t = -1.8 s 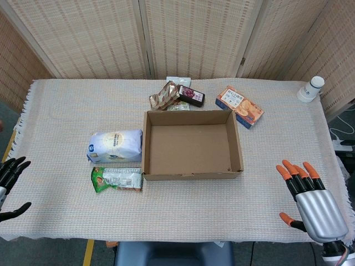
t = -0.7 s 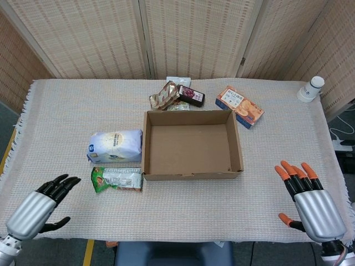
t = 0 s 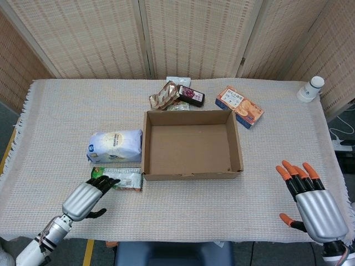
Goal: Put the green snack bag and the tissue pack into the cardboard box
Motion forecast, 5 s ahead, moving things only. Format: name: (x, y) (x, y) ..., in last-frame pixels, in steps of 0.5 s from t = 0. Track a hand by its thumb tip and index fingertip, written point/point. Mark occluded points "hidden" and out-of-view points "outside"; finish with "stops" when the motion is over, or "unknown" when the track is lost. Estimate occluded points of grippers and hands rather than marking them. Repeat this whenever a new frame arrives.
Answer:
green snack bag: (116, 179) (116, 179) (116, 179) (115, 179) (112, 180) (102, 181) (108, 168) (156, 146) (189, 138) (202, 153) (206, 163)
left robot hand: (106, 210)/(120, 181) (106, 194)/(120, 167) (112, 192)/(125, 167) (112, 187)/(121, 169) (108, 186)/(116, 171) (96, 188)/(104, 171) (99, 176)/(109, 158) (143, 154)/(154, 135) (178, 146)/(187, 129) (187, 144)/(202, 118) (164, 137)/(181, 104)
right robot hand: (280, 214)/(277, 166) (283, 211)/(281, 163) (285, 209)/(283, 161) (285, 209)/(284, 161) (285, 208)/(284, 161) (285, 209)/(284, 161) (285, 209)/(285, 160) (289, 206)/(290, 157) (294, 202)/(298, 153) (296, 201)/(300, 153) (293, 203)/(295, 155)

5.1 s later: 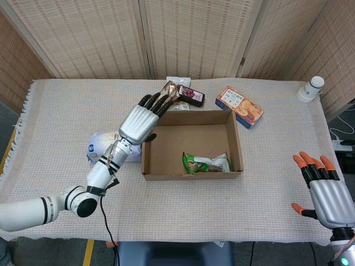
pale blue tissue pack: (115, 146) (115, 146) (115, 146) (115, 146) (114, 146) (109, 138) (115, 120) (157, 119) (193, 134) (186, 136) (179, 137)
left robot hand: (156, 135)/(172, 102) (99, 162)/(113, 129) (111, 162)/(123, 131) (107, 160)/(118, 130) (110, 156)/(117, 130) (106, 147)/(111, 122) (110, 131)/(117, 102) (150, 131)/(161, 101) (184, 147)/(197, 119) (175, 143)/(190, 110) (132, 139)/(143, 100)
right robot hand: (292, 204)/(294, 156) (286, 205)/(286, 157) (289, 205)/(290, 157) (292, 202)/(293, 155) (292, 201)/(294, 154) (291, 201)/(293, 154) (291, 202)/(293, 154) (294, 201)/(298, 153) (300, 201)/(306, 153) (298, 202)/(302, 154) (290, 205)/(291, 158)

